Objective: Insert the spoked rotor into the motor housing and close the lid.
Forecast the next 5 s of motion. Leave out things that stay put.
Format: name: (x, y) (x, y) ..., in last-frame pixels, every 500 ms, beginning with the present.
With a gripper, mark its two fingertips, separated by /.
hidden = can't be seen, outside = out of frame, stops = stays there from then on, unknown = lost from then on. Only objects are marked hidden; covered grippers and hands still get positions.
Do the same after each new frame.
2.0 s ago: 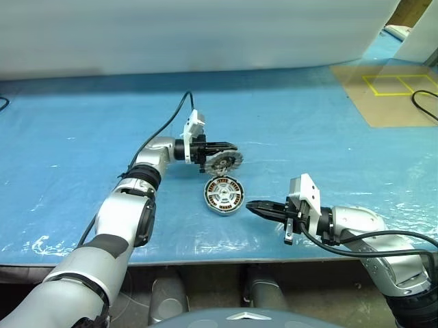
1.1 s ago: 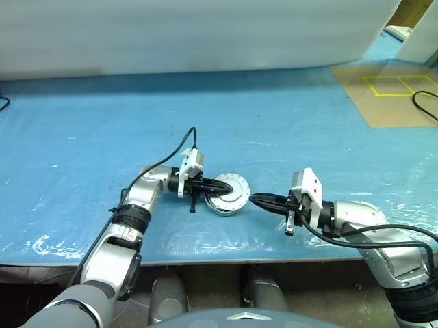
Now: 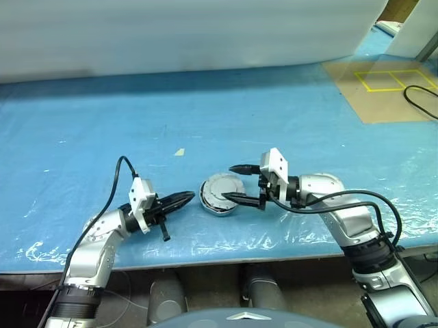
round silver lid: (224, 191) (218, 194) (212, 197) (211, 197) (213, 196) (212, 198) (211, 200) (211, 198) (211, 199) (210, 198) (207, 197)
round motor housing: (220, 196) (217, 198) (213, 200) (212, 201) (212, 201) (211, 202) (211, 203) (211, 203) (210, 202) stops
left gripper: (195, 195)/(194, 193) (192, 198)/(191, 196) (190, 202)/(189, 200) (187, 203)/(186, 201) (185, 203)/(184, 202) (185, 205)/(183, 203) stops
right gripper: (221, 194)/(229, 169) (216, 191)/(221, 175) (211, 188)/(214, 181) (207, 194)/(211, 181) (204, 202)/(212, 178) (203, 201)/(210, 180) (202, 200)/(207, 182) (203, 205)/(208, 181) (203, 207)/(208, 182) (202, 207)/(207, 183) (199, 205)/(204, 182)

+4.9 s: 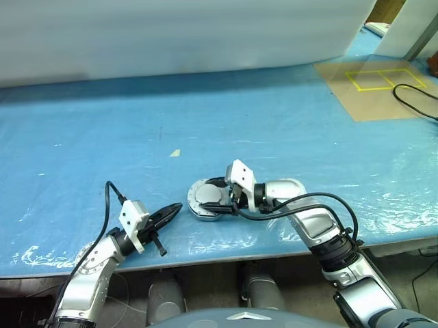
left gripper: (182, 204)/(181, 203) (180, 205)/(179, 204) (177, 206)/(176, 205) (177, 206)/(176, 205) (180, 203)/(178, 201) (190, 197)/(189, 195) (194, 196)/(193, 194) (198, 195)/(197, 193) (196, 193)/(194, 192) (189, 189)/(188, 188) (188, 190)/(186, 188)
right gripper: (199, 205)/(205, 182) (198, 206)/(204, 182) (197, 206)/(203, 182) (197, 206)/(203, 183) (198, 207)/(203, 183) (198, 207)/(204, 183) (201, 206)/(209, 181) (204, 205)/(214, 179) (204, 205)/(213, 177) (196, 204)/(207, 175) (197, 201)/(206, 170)

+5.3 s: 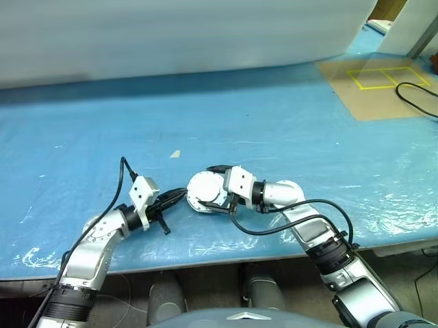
left gripper: (188, 190)/(186, 189) (187, 190)/(186, 189) (185, 190)/(184, 189) (182, 191)/(181, 189) (179, 192)/(178, 191) (178, 192)/(176, 190) (184, 193)/(182, 191) (189, 194)/(187, 193) stops
right gripper: (198, 201)/(206, 169) (194, 203)/(203, 171) (192, 207)/(200, 176) (193, 206)/(199, 180) (192, 203)/(198, 180) (191, 204)/(197, 180) (191, 204)/(197, 180) (190, 208)/(197, 179) (188, 208)/(196, 177) (193, 202)/(201, 181) (203, 195)/(209, 188)

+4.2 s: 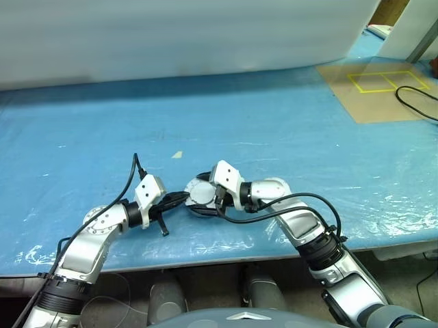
round silver lid: (203, 193) (204, 194) (204, 195) (204, 195) (202, 196) (201, 199) (197, 191) (201, 161) (209, 139) (193, 147) (192, 146)
round motor housing: (204, 198) (204, 198) (204, 199) (204, 199) (203, 199) (201, 201) (198, 194) (201, 165) (209, 142) (193, 150) (192, 149)
left gripper: (190, 193)/(188, 192) (190, 194)/(189, 193) (190, 195)/(189, 194) (190, 196)/(188, 194) (188, 196)/(187, 195) (187, 197)/(185, 195) (181, 178)/(179, 177) (168, 163)/(163, 163) (187, 154)/(185, 156) (200, 141)/(196, 154) (196, 140)/(194, 151)
right gripper: (188, 206)/(196, 176) (197, 199)/(204, 183) (207, 192)/(213, 191) (210, 192)/(215, 195) (211, 193)/(215, 197) (214, 199)/(217, 202) (211, 190)/(215, 195) (214, 163)/(217, 170) (222, 143)/(224, 151) (207, 152)/(210, 159) (207, 151)/(210, 158)

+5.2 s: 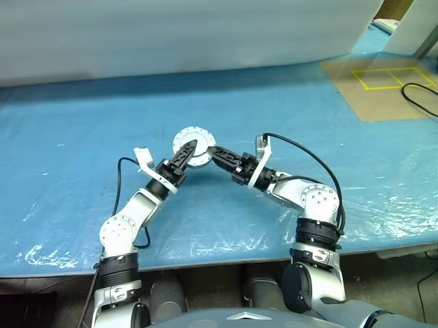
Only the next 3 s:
round silver lid: (194, 146) (154, 139) (121, 138) (103, 146) (96, 149) stops
round motor housing: (194, 149) (155, 142) (122, 141) (104, 149) (98, 152) stops
left gripper: (197, 140)/(195, 151) (155, 131)/(155, 142) (120, 130)/(122, 141) (94, 138)/(100, 150) (95, 148)/(101, 154) (140, 162)/(136, 155) (185, 177)/(170, 156)
right gripper: (207, 148)/(211, 158) (209, 133)/(211, 146) (209, 124)/(211, 139) (209, 125)/(211, 140) (211, 136)/(214, 144) (213, 159)/(221, 152) (216, 182)/(229, 161)

